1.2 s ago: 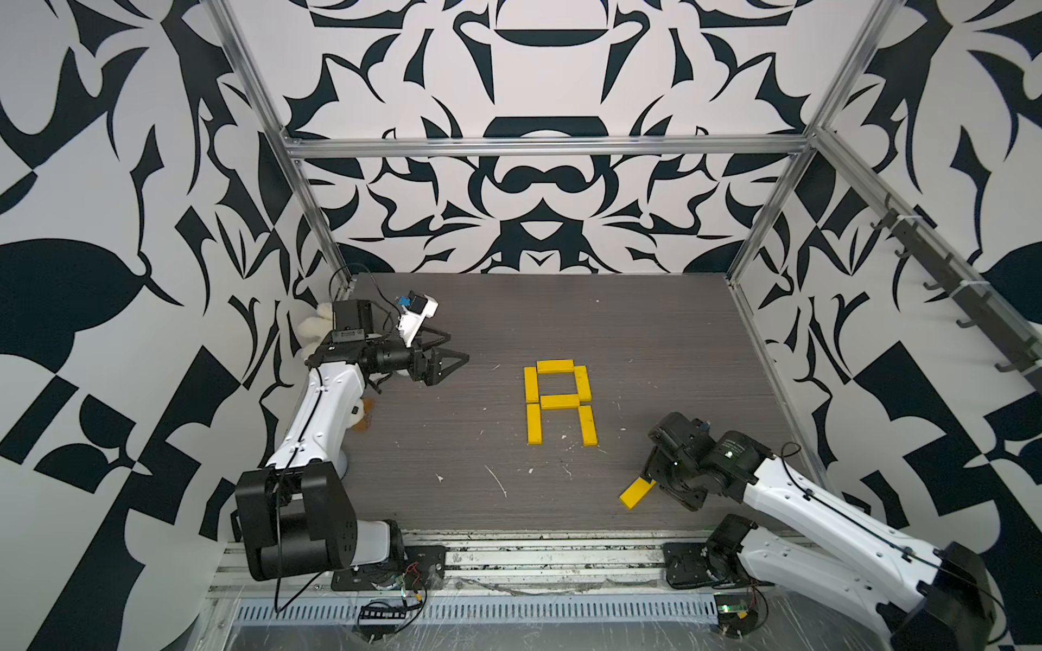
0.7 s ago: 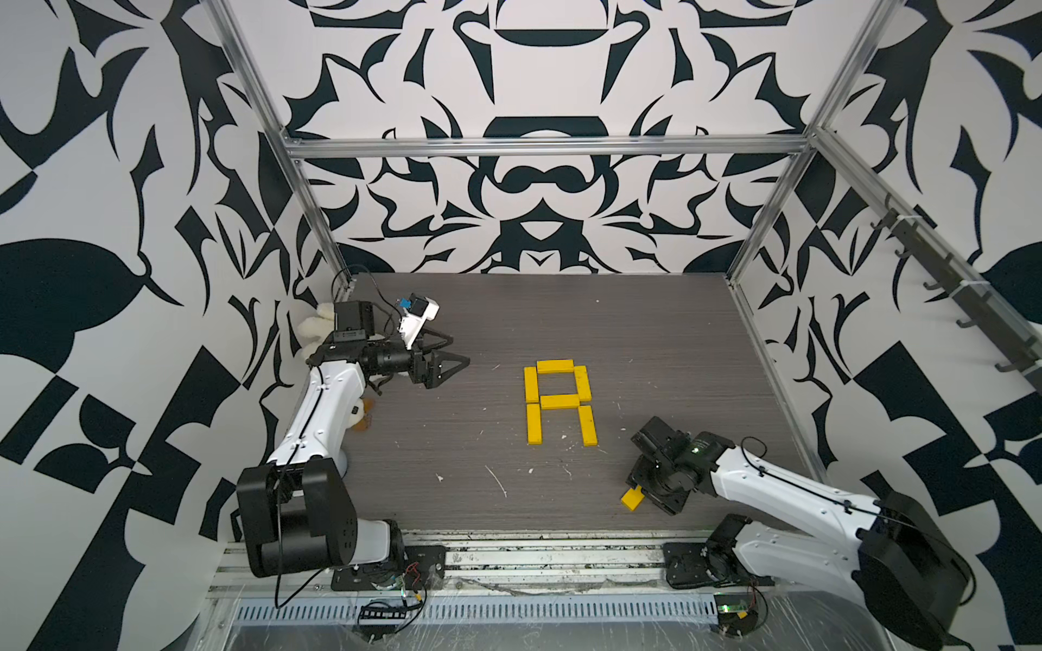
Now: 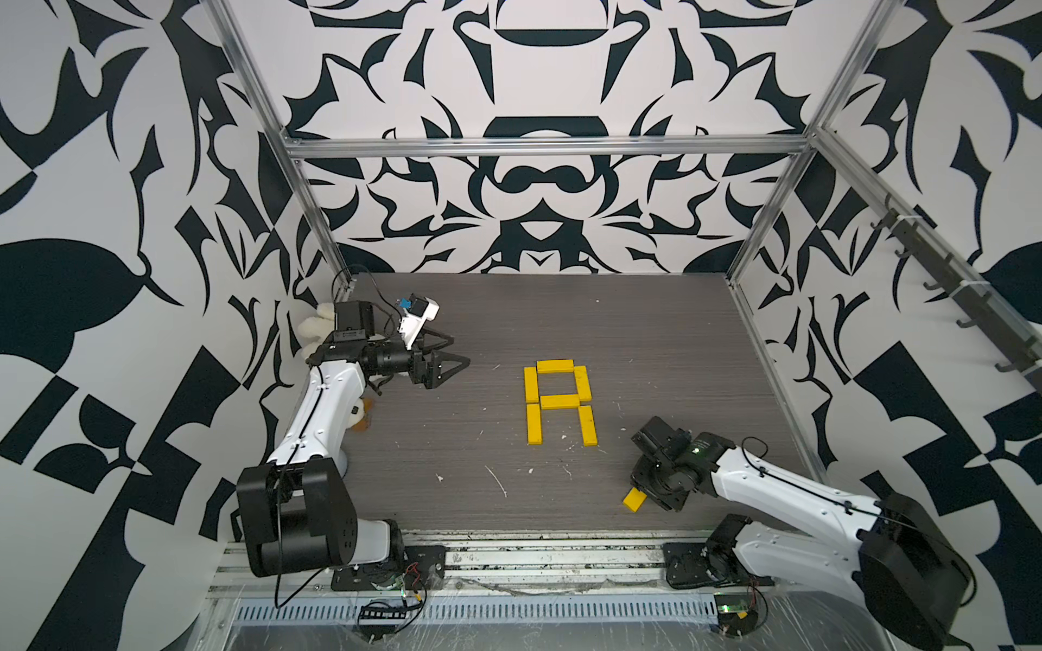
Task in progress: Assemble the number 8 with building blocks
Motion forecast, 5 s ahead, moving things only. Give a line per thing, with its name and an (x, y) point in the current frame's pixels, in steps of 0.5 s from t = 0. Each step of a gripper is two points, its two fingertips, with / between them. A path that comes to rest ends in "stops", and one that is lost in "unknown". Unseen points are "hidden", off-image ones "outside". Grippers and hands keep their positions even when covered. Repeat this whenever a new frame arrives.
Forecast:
yellow rectangular block: (638, 493) (625, 474) (570, 456) (569, 451) (559, 455) (562, 444) stops
right gripper: (650, 495)/(633, 483) (635, 472)/(617, 469) (565, 462)/(577, 449) (569, 460)/(569, 444) (561, 462)/(561, 447) (563, 452)/(563, 438) (565, 452)/(565, 438) (565, 455)/(565, 441) (564, 453)/(564, 438) (562, 449)/(562, 435) (578, 420)/(586, 409)

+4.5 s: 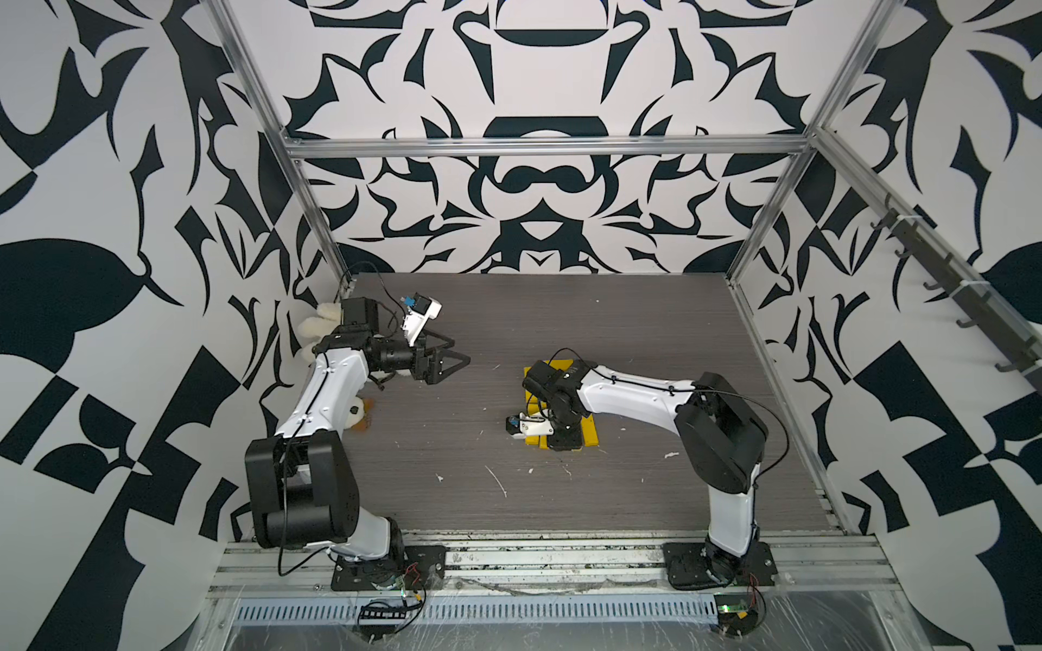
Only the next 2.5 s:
left gripper: (471, 360)/(454, 342) (464, 356)/(449, 344) (458, 353)/(445, 347) (445, 365)/(433, 355) (433, 378)/(422, 364) (423, 387)/(414, 371)
right gripper: (562, 449)/(562, 435) (578, 420)/(586, 409) (594, 391)/(611, 384) (613, 394)/(623, 383) (633, 396)/(636, 382) (648, 399)/(646, 381)

